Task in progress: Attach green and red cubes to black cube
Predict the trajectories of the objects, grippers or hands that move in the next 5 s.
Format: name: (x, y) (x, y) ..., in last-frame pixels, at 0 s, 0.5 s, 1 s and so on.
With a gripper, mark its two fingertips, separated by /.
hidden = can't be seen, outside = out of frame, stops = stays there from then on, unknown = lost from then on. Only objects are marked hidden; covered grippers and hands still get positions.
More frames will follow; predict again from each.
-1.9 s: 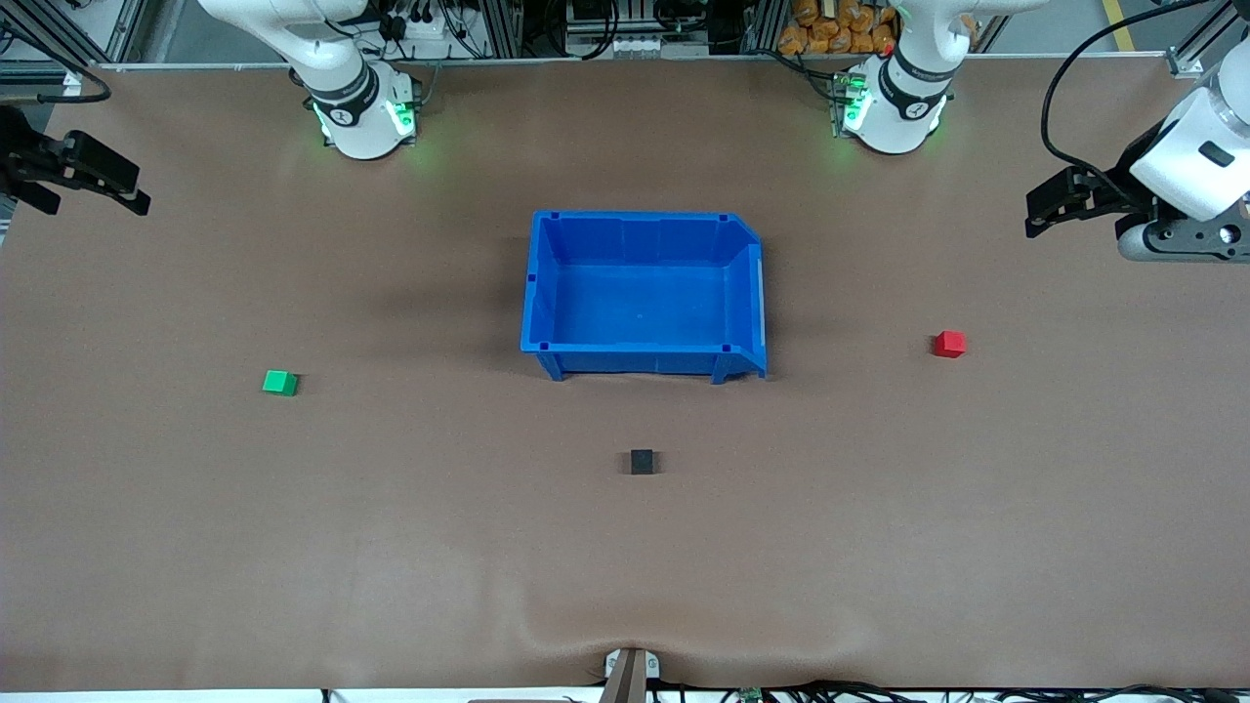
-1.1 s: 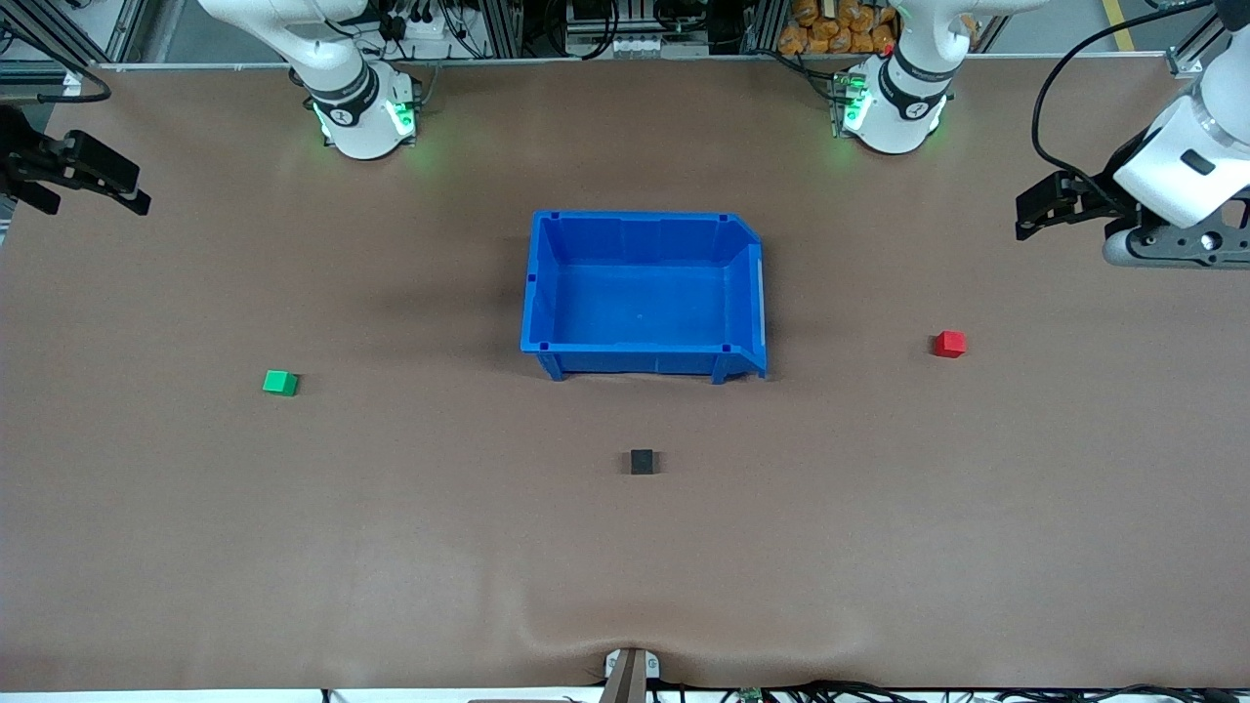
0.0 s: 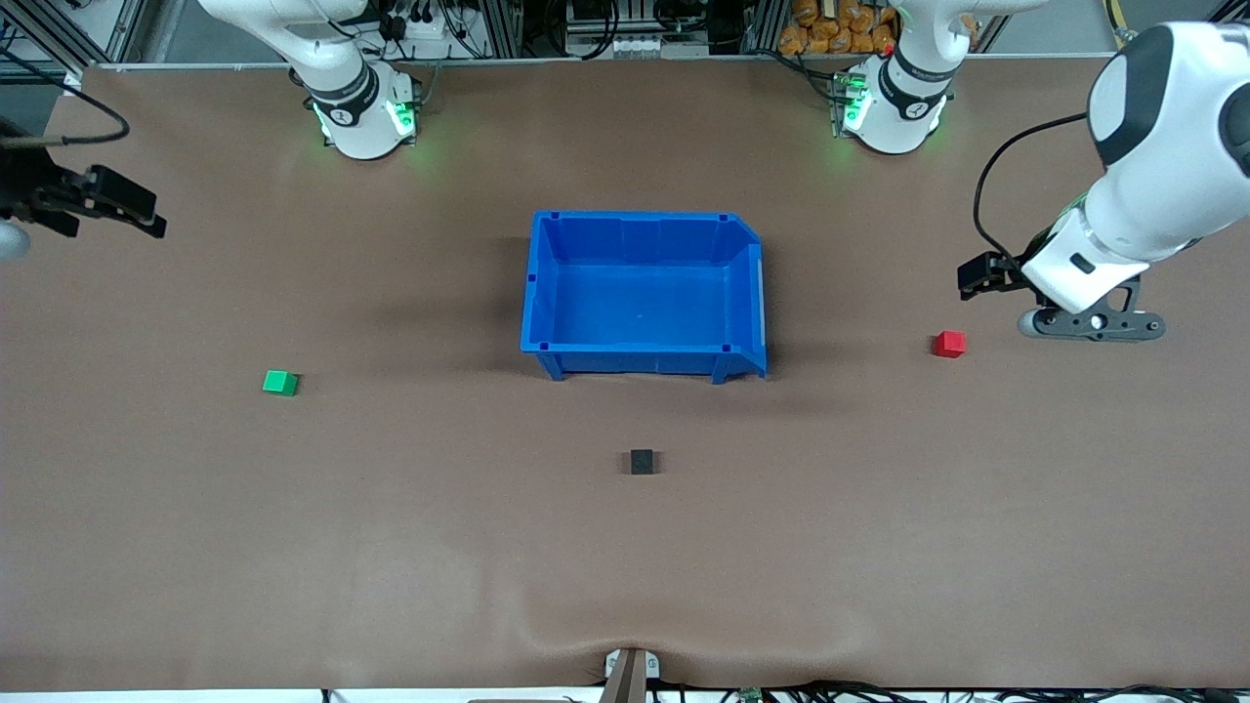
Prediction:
green cube: (279, 383) (279, 383) (279, 383) (279, 383) (279, 383) (279, 383) (279, 383) (281, 381) (298, 376) (334, 379) (387, 386)
red cube: (949, 344) (949, 344) (949, 344) (949, 344) (949, 344) (949, 344) (949, 344) (948, 347) (944, 372) (944, 398) (924, 419)
robot's left gripper: (969, 300)/(1041, 302) (966, 322)/(1030, 325) (946, 342)/(1005, 352) (946, 356)/(1000, 365) (931, 349)/(983, 357) (924, 352)/(974, 359) (934, 355)/(958, 357) (936, 357)/(957, 357) (938, 388)/(959, 380) (947, 416)/(965, 401) (931, 436)/(944, 417)
robot's right gripper: (81, 229)/(160, 229) (115, 279)/(189, 281) (150, 331)/(217, 334) (186, 373)/(246, 377) (203, 380)/(258, 386) (236, 390)/(287, 397) (246, 384)/(288, 391) (260, 383)/(280, 387) (281, 373)/(300, 382) (318, 376)/(334, 390) (376, 377)/(389, 396)

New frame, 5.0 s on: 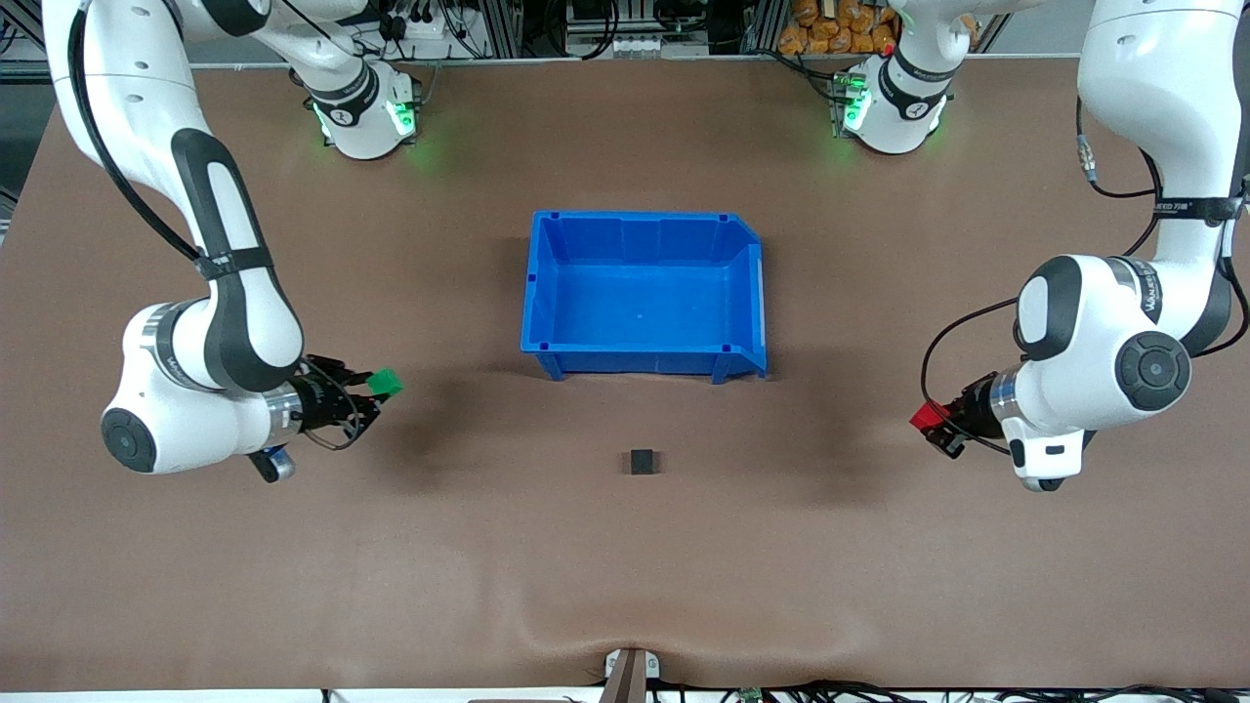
green cube: (385, 385) (427, 404) (481, 417) (534, 430) (568, 438) (594, 442) (610, 447) (621, 453) (623, 461) stops
red cube: (928, 418) (864, 445) (799, 455) (733, 465) (696, 470) (682, 467) (675, 465) (668, 465) stops
robot's left gripper: (932, 434)/(945, 416) (868, 460)/(876, 438) (791, 467)/(793, 443) (736, 477)/(735, 453) (698, 480)/(696, 457) (685, 475)/(683, 452) (678, 471)/(677, 449) (670, 478)/(668, 456) (669, 478)/(668, 457) (663, 483)/(665, 439) (661, 496)/(665, 445)
robot's right gripper: (371, 377)/(385, 396) (418, 395)/(426, 417) (479, 415)/(482, 438) (533, 420)/(534, 443) (566, 422)/(566, 444) (586, 428)/(584, 450) (608, 434)/(604, 455) (620, 441)/(615, 462) (613, 430)/(607, 472) (583, 434)/(577, 487) (555, 455)/(544, 510)

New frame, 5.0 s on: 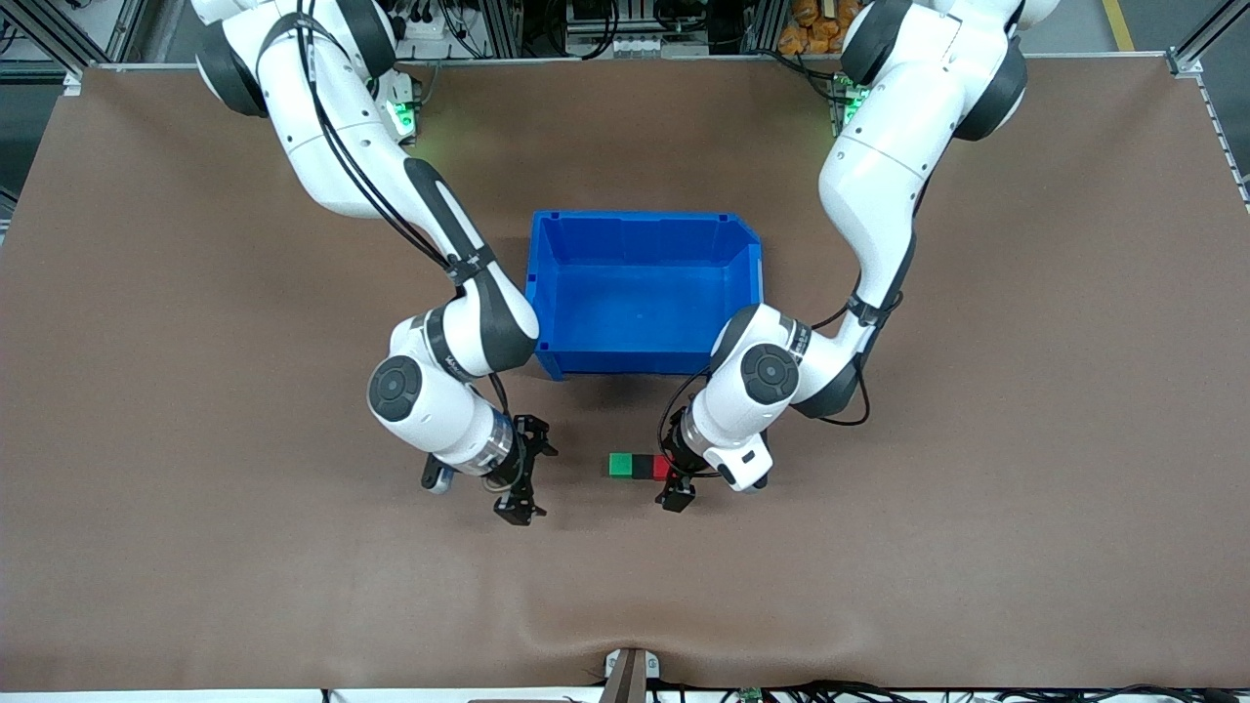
robot's left gripper: (662, 497)/(666, 446) (711, 518)/(715, 462) (814, 532)/(827, 472) (886, 476)/(915, 425) (930, 410)/(976, 375) (970, 358)/(1032, 340) (1012, 300)/(1090, 302) (1047, 241)/(1133, 254) (1044, 229)/(1132, 236) (1049, 228)/(1137, 235) (1062, 222)/(1150, 228)
robot's right gripper: (552, 457)/(541, 512) (513, 457)/(509, 513) (449, 446)/(463, 502) (364, 432)/(392, 485) (264, 401)/(303, 447) (197, 365)/(253, 397) (127, 316)/(192, 342) (96, 243)/(167, 267) (99, 235)/(168, 258) (92, 218)/(161, 231) (100, 214)/(172, 222)

